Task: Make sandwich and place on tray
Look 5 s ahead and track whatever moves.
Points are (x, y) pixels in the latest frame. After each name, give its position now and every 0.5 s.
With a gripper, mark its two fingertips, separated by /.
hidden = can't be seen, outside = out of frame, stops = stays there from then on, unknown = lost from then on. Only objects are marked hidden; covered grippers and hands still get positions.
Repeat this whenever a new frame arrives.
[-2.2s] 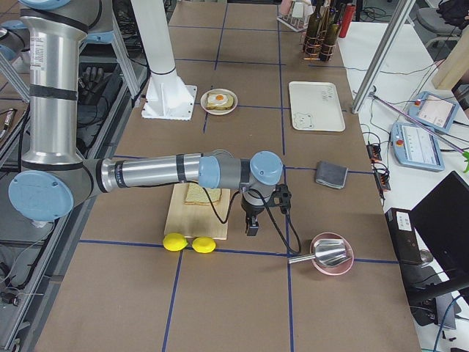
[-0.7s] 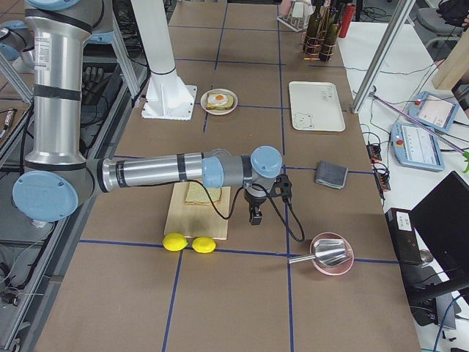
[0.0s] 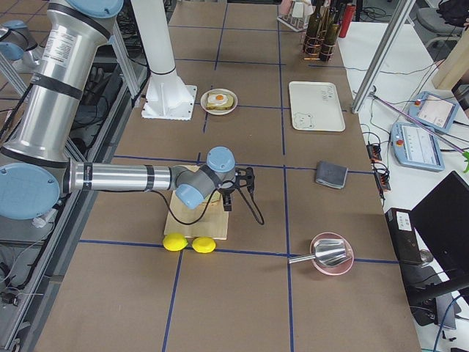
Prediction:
slice of bread: (203, 194) (203, 194) (203, 194) (203, 194) (203, 193) (203, 189) (201, 180) (202, 168) (209, 152) (218, 131) (218, 117)
robot's right gripper: (227, 186)/(228, 207) (210, 187)/(208, 206) (205, 192)/(202, 204) (203, 196)/(202, 202) (203, 200)/(202, 200) (204, 191)/(204, 191) (205, 179)/(205, 179) (205, 168)/(205, 168) (210, 153)/(210, 153) (222, 125)/(222, 125) (222, 101)/(222, 101)

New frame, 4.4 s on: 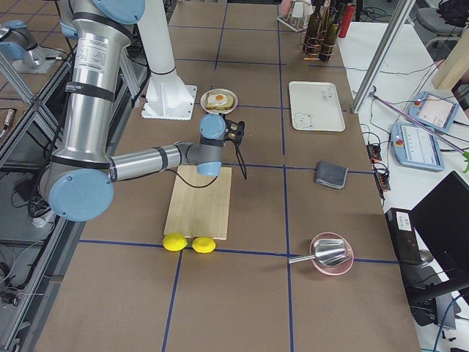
slice of bread: (218, 133) (218, 120) (218, 106) (218, 96) stops
robot's left gripper: outside outside outside outside outside outside outside (255, 15)/(253, 15) (243, 38)/(243, 38) (234, 58)/(234, 59) (231, 74)/(231, 77)
robot's right gripper: (221, 131)/(221, 131) (223, 105)/(223, 105) (217, 93)/(217, 93) (217, 94)/(217, 94) (218, 95)/(218, 96) (219, 92)/(218, 100) (233, 94)/(230, 111) (248, 114)/(243, 132) (250, 136)/(247, 155) (251, 153)/(252, 173) (257, 167)/(260, 187)

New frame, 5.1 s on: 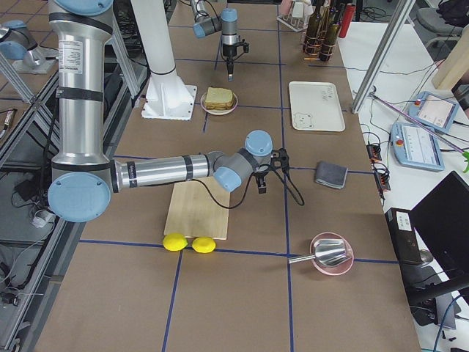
slice of bread: (219, 96) (219, 96) (219, 96) (219, 97) (219, 97) (229, 98) (247, 99) (267, 100) (298, 99) (309, 99) (314, 99)
white plate with egg toast: (219, 102) (219, 102) (219, 102) (219, 102) (219, 103) (229, 104) (247, 105) (266, 105) (297, 104) (308, 104) (313, 104)
robot's left gripper: (229, 77)/(230, 80) (220, 84)/(221, 87) (217, 88)/(217, 91) (216, 90)/(217, 92) (216, 92)/(216, 93) (215, 90)/(215, 91) (222, 90)/(222, 90) (256, 96)/(257, 96) (285, 96)/(285, 96) (297, 95)/(298, 95) (296, 95)/(300, 96)

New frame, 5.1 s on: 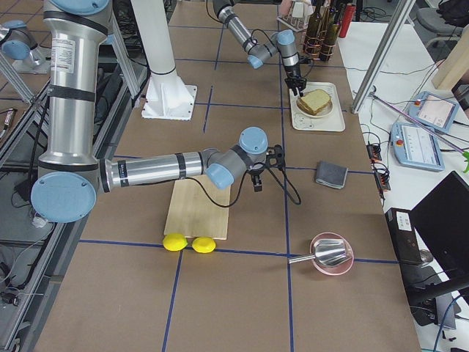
robot's left gripper: (296, 95)/(300, 96) (291, 83)/(295, 84) (278, 51)/(279, 53) (276, 14)/(274, 17) outside outside outside outside outside outside outside
robot's right gripper: (253, 166)/(257, 186) (255, 166)/(258, 187) (265, 178)/(267, 200) (268, 203)/(272, 227) (269, 211)/(273, 236) (271, 206)/(275, 231) (266, 205)/(269, 229) (264, 202)/(267, 227) (262, 201)/(266, 225) stops

